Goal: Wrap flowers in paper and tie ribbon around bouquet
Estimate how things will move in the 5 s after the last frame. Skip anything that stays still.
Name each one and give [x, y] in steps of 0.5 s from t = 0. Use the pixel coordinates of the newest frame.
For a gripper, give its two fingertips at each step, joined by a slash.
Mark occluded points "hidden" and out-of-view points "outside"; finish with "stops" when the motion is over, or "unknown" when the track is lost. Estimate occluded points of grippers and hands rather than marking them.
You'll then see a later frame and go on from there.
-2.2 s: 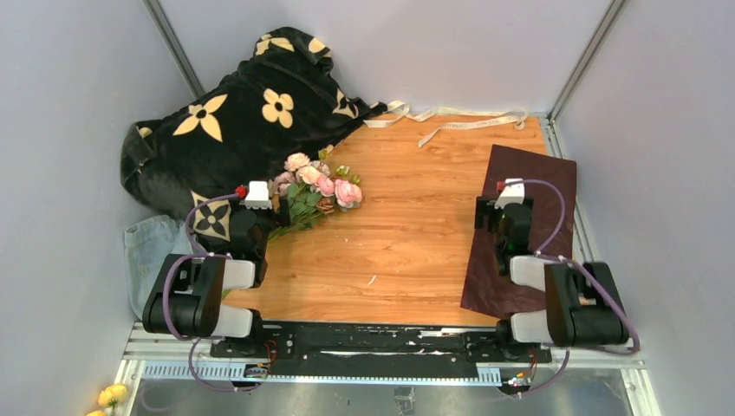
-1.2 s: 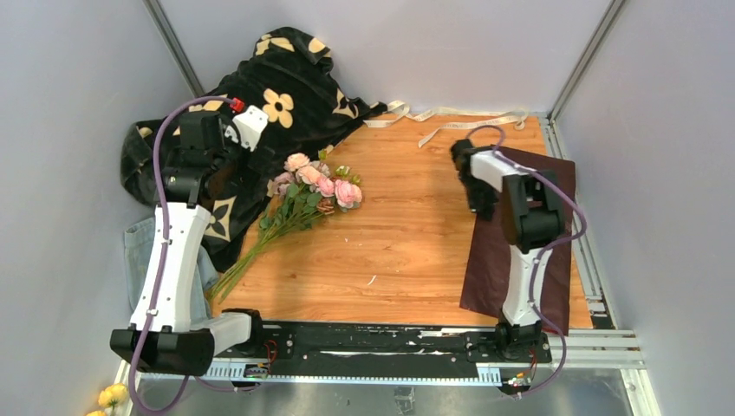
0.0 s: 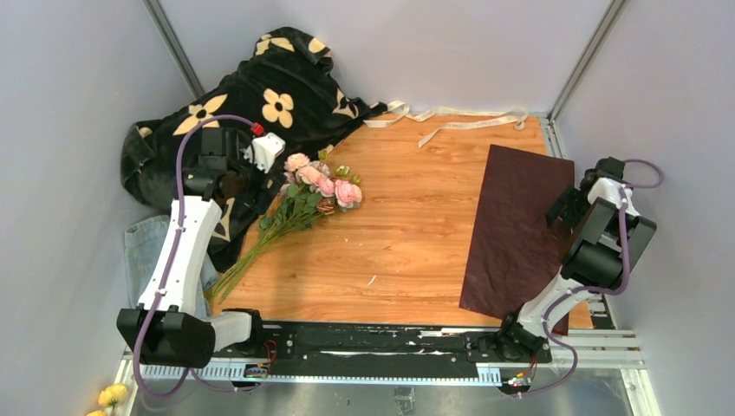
dark red wrapping paper: [524, 238] [499, 222] [412, 213] [408, 215] [412, 216] [412, 216] [411, 212] [410, 199] [414, 193] [420, 205] [419, 207]
robot's left gripper: [242, 180]/[271, 200] [243, 181]/[272, 201] [245, 188]/[274, 208] [249, 191]/[277, 212] [249, 201]/[277, 223] [251, 201]/[278, 223] [251, 202]/[278, 223] [251, 202]/[278, 223] [258, 194]/[285, 215] [328, 198]/[344, 215] [378, 195]/[390, 220]
robot's right gripper: [550, 226]/[576, 245] [537, 227]/[541, 230] [435, 204]/[441, 205] [388, 243]/[398, 220] [447, 289]/[438, 265] [445, 300]/[434, 278] [441, 294]/[430, 274] [435, 264]/[435, 264] [458, 217]/[458, 217] [478, 239]/[478, 239] [471, 242]/[471, 242]

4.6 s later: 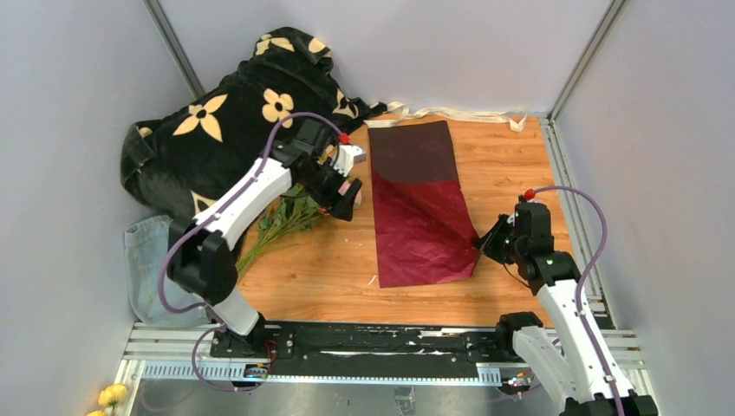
dark red wrapping paper: [420, 207] [419, 207] [418, 206] [417, 205] [417, 204] [419, 202] [429, 188] [439, 175] [449, 189] [458, 228] [461, 224]
robot's left gripper: [335, 203]/[352, 218] [380, 186]/[389, 215] [412, 164]/[402, 198] [414, 189]/[414, 189] [415, 177]/[415, 177] [416, 158]/[409, 189] [297, 82]/[324, 119] [239, 89]/[275, 119] [310, 158]/[327, 188] [344, 181]/[355, 211] [371, 185]/[380, 215]
robot's right gripper: [476, 243]/[476, 243] [469, 242]/[469, 242] [463, 240]/[463, 240] [457, 232]/[471, 232] [431, 208]/[452, 195] [436, 182]/[436, 182] [420, 116]/[420, 116] [510, 86]/[510, 86] [549, 201]/[549, 201] [563, 224]/[563, 224] [554, 222]/[572, 241]

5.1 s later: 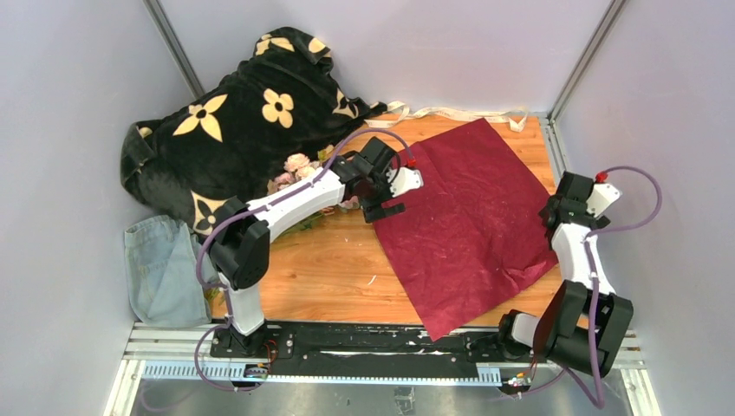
rust orange rose: [284, 232] [284, 232] [284, 232] [284, 232] [279, 221] [257, 147] [270, 93] [283, 103] [378, 150] [448, 184] [452, 184]
robot's left gripper: [371, 185]/[380, 215] [284, 153]/[305, 180] [240, 238]/[253, 254] [255, 242]/[264, 254] [260, 244]/[260, 244] [242, 171]/[242, 171] [280, 140]/[280, 140] [284, 146]/[286, 147] [242, 190]/[274, 207] [233, 228]/[260, 250] [249, 239]/[263, 252]
robot's right gripper: [558, 218]/[578, 238] [502, 181]/[517, 185] [436, 207]/[449, 205] [438, 215]/[452, 213] [439, 215]/[453, 213] [427, 204]/[445, 198] [302, 177]/[315, 151] [277, 174]/[277, 174] [421, 171]/[421, 171] [457, 208]/[457, 208] [452, 203]/[477, 199]

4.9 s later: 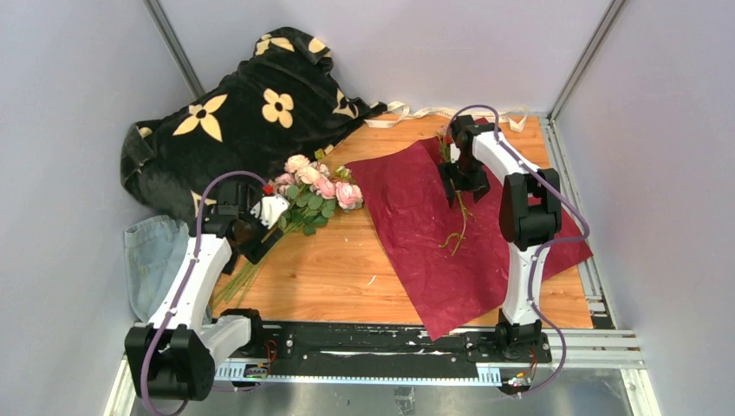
cream peach flower stem: [283, 209] [281, 191] [280, 172] [279, 154] [296, 95] [294, 96] [379, 136] [460, 174] stops
pink flower stem: [304, 217] [306, 219] [307, 221] [308, 223] [308, 223] [308, 223] [308, 223] [308, 223] [308, 223] [308, 222] [294, 149]
robot's left gripper: [240, 235]/[261, 254] [270, 238]/[276, 244] [269, 237]/[269, 237] [259, 193]/[259, 193] [298, 153]/[298, 153] [303, 157]/[303, 157] [265, 187]/[293, 206] [254, 234]/[269, 253] [258, 236]/[268, 249] [274, 241]/[275, 242] [266, 205]/[266, 205]
robot's right gripper: [451, 206]/[474, 202] [445, 189]/[470, 186] [444, 199]/[468, 196] [439, 197]/[463, 192] [314, 195]/[329, 173] [287, 179]/[290, 176] [399, 167]/[399, 167] [468, 216]/[468, 216] [455, 206]/[480, 204] [457, 203]/[484, 200] [453, 202]/[481, 198]

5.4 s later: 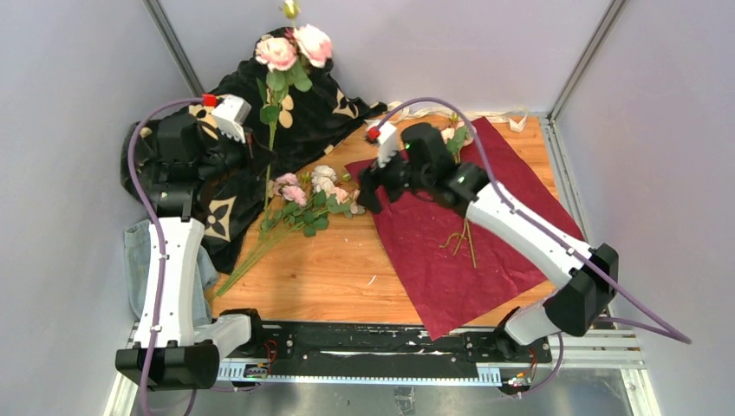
pink flower stem: [284, 90] [283, 86] [351, 76] [441, 149] [430, 172] stops
pink flower stem: [272, 219] [272, 219] [272, 219] [272, 219] [272, 219] [272, 219] [271, 216] [272, 202] [293, 111] [323, 101] [383, 101]
robot's left gripper: [276, 154]/[276, 154] [291, 155]/[291, 155] [276, 163]/[301, 176] [247, 219]/[271, 239] [254, 232]/[268, 244] [261, 224]/[268, 230] [264, 229]/[272, 235] [260, 212]/[260, 212] [286, 130]/[286, 130] [323, 132]/[323, 132] [296, 130]/[322, 145]
robot's right gripper: [357, 199]/[377, 178] [273, 193]/[280, 181] [346, 175]/[346, 175] [454, 204]/[454, 204] [444, 209]/[466, 206] [449, 203]/[472, 199] [451, 203]/[474, 199] [453, 203]/[476, 198] [375, 181]/[394, 164] [299, 160]/[312, 146] [355, 152]/[355, 151]

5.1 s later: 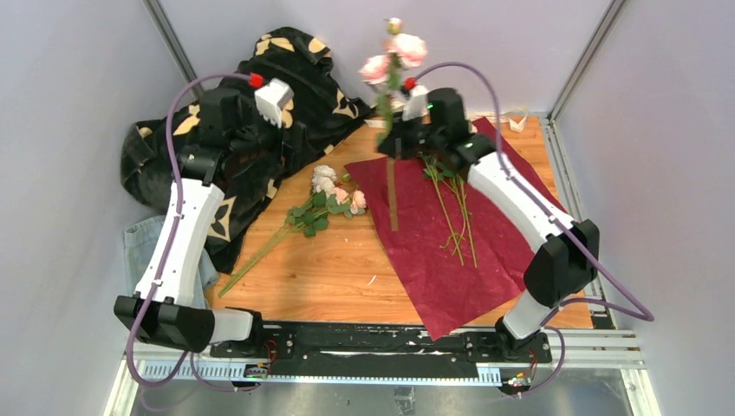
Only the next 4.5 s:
pink flower stem: [392, 101] [447, 168] stops
white flower stem: [295, 215] [295, 215] [295, 215] [294, 209] [268, 136] [286, 83] [330, 78] [394, 122] [423, 178] [415, 187]
peach flower stem: [310, 225] [310, 225] [310, 225] [310, 225] [310, 225] [310, 225] [310, 225] [310, 225] [309, 224] [293, 133]
robot's left gripper: [288, 137]/[316, 154] [263, 218]/[280, 235] [275, 223]/[285, 232] [279, 223]/[287, 230] [260, 167]/[260, 167] [309, 118]/[309, 118] [312, 121]/[318, 123] [272, 192]/[295, 210] [275, 232]/[290, 248] [265, 181]/[265, 181]
robot's right gripper: [377, 149]/[377, 149] [452, 188]/[456, 187] [455, 183]/[475, 178] [456, 187]/[476, 182] [455, 175]/[476, 171] [329, 161]/[344, 145] [301, 147]/[301, 147] [424, 172]/[424, 172] [449, 205]/[460, 203] [432, 187]/[456, 177]

